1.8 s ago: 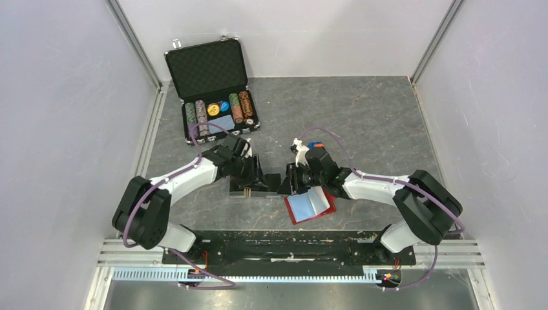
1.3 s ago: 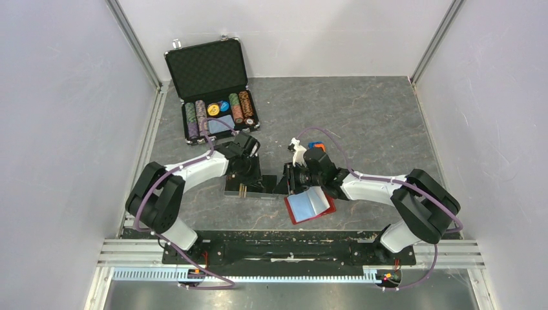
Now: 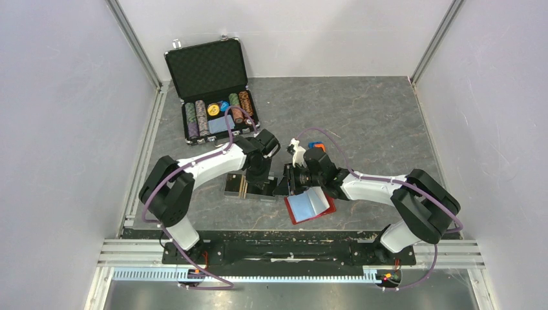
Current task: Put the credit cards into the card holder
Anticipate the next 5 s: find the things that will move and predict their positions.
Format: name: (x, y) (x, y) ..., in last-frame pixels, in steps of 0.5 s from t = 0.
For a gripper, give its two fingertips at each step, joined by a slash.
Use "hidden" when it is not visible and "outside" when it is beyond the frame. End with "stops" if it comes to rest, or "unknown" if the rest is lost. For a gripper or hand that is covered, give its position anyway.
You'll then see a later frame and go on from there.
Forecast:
clear card tray: (251, 187) (251, 187) (251, 187) (251, 187) (251, 187) (251, 187) (251, 187) (251, 187) (242, 183) (228, 178) (218, 177)
black credit card: (267, 185) (267, 185) (268, 182) (274, 173) (285, 178) (292, 170) (308, 158) (316, 166) (317, 167) (312, 175) (305, 192)
robot's left gripper: (263, 187)/(263, 187) (272, 186)/(273, 186) (271, 185)/(271, 185) (271, 176)/(271, 176) (284, 178)/(284, 178) (283, 178)/(287, 177) (281, 190)/(290, 186) (288, 197)/(294, 197) (260, 192)/(266, 192) (261, 192)/(271, 191) (281, 214)/(290, 210)
robot's right gripper: (274, 192)/(276, 192) (274, 192)/(276, 191) (273, 191)/(277, 190) (286, 170)/(298, 164) (292, 174)/(293, 171) (289, 177)/(289, 177) (309, 159)/(309, 159) (319, 167)/(319, 167) (319, 167)/(319, 167) (316, 171)/(316, 171) (314, 193)/(314, 193)

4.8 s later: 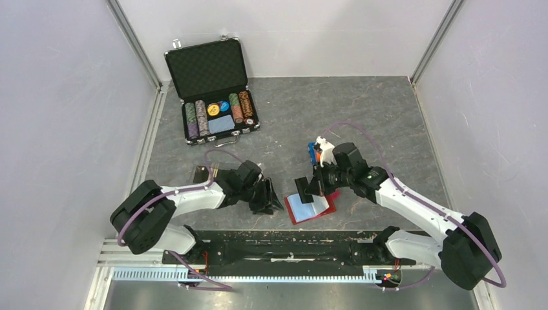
black credit card: (304, 190) (308, 197) (311, 203) (314, 207) (315, 207) (314, 207) (313, 209) (313, 210) (313, 211) (313, 210) (307, 212)
robot's left gripper: (274, 212)/(283, 208) (287, 212)/(295, 209) (286, 207)/(293, 206) (281, 206)/(288, 205) (283, 208)/(287, 208) (284, 209)/(287, 209) (285, 210)/(287, 210) (286, 210)/(287, 210) (287, 210)/(288, 210) stops
robot's right gripper: (307, 190)/(307, 190) (321, 199)/(321, 199) (317, 204)/(317, 204) (317, 204)/(317, 204) (316, 208)/(316, 208) (314, 206)/(314, 206) (316, 210)/(316, 210) (315, 210)/(315, 210) (313, 212)/(313, 212) (313, 209)/(313, 209) (307, 213)/(307, 213)

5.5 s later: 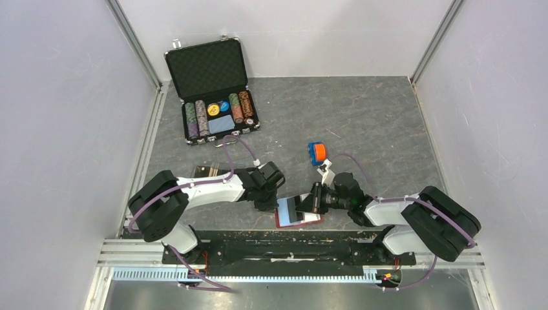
robot's left gripper: (275, 210)/(275, 210) (275, 211)/(275, 211) (275, 211)/(275, 211) (276, 211)/(276, 211) (275, 211)/(278, 210) (272, 211)/(285, 209) (282, 214)/(287, 212) (281, 214)/(288, 212) (283, 215)/(288, 215) stops

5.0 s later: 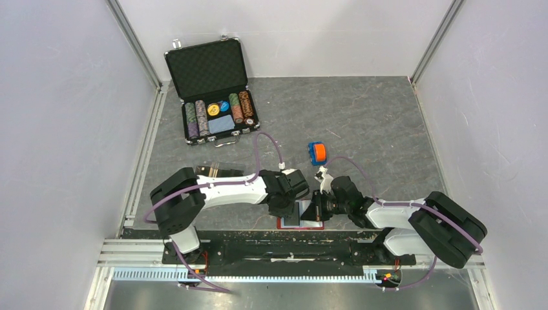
red card holder: (301, 214) (301, 214) (301, 214) (296, 213) (288, 210) stops
clear card tray: (218, 177) (218, 177) (218, 177) (218, 177) (218, 177) (218, 177) (218, 177) (218, 177) (218, 177) (234, 181) (240, 182)
black credit card: (233, 177) (233, 177) (233, 177) (233, 177) (233, 177) (233, 177) hidden (233, 177) (233, 177) (249, 180) (256, 181)
robot's left gripper: (282, 216)/(289, 218) (285, 216)/(289, 217) (291, 213)/(296, 213) (294, 215)/(294, 215) (283, 210)/(295, 212) (302, 213)/(316, 214) (296, 197)/(307, 193) (240, 167)/(254, 161) (238, 181)/(248, 179) (262, 186)/(271, 187) (262, 179)/(275, 178)
robot's right gripper: (301, 218)/(301, 218) (301, 218)/(301, 218) (301, 218)/(301, 218) (302, 218)/(302, 218) (301, 200)/(301, 200) (311, 197)/(311, 197) (307, 199)/(307, 199) (293, 196)/(293, 196) stops

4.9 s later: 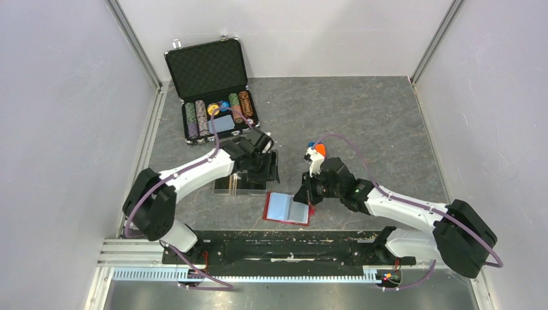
robot's left gripper: (265, 182)/(278, 181) (246, 180)/(257, 176) (246, 187)/(253, 184) (255, 188)/(257, 188) (255, 188)/(255, 188) (256, 187)/(256, 187) (259, 184)/(262, 184) (259, 178)/(268, 178) (251, 185)/(259, 184) (259, 186)/(262, 185) (258, 186)/(263, 186)
robot's right gripper: (294, 198)/(294, 198) (276, 191)/(283, 188) (263, 191)/(273, 188) (265, 192)/(266, 192) (265, 192)/(265, 192) (264, 191)/(264, 191) (264, 191)/(264, 191) (266, 191)/(266, 191) (266, 182)/(272, 179) (270, 188)/(273, 187) (271, 188)/(272, 187)

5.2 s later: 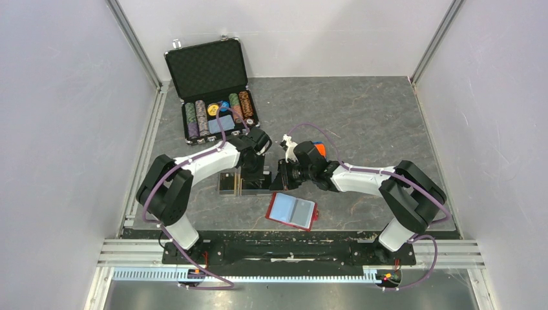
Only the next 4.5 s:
black credit card: (261, 181) (261, 181) (261, 181) (261, 181) (262, 180) (267, 178) (279, 181) (292, 192) stops
robot's left gripper: (258, 185)/(261, 185) (259, 184)/(262, 185) (259, 186)/(260, 186) (262, 182)/(262, 182) (268, 186)/(268, 186) (265, 174)/(265, 174) (280, 197)/(280, 197) (291, 201)/(291, 201) (295, 206)/(295, 206) (292, 206)/(292, 206)
robot's right gripper: (271, 188)/(272, 187) (271, 188)/(272, 187) (271, 188)/(272, 187) (271, 188)/(272, 187) (271, 188)/(272, 188) (271, 182)/(283, 178) (298, 198)/(306, 195) (302, 197)/(301, 196) (300, 198)/(300, 197) (298, 194)/(301, 193)

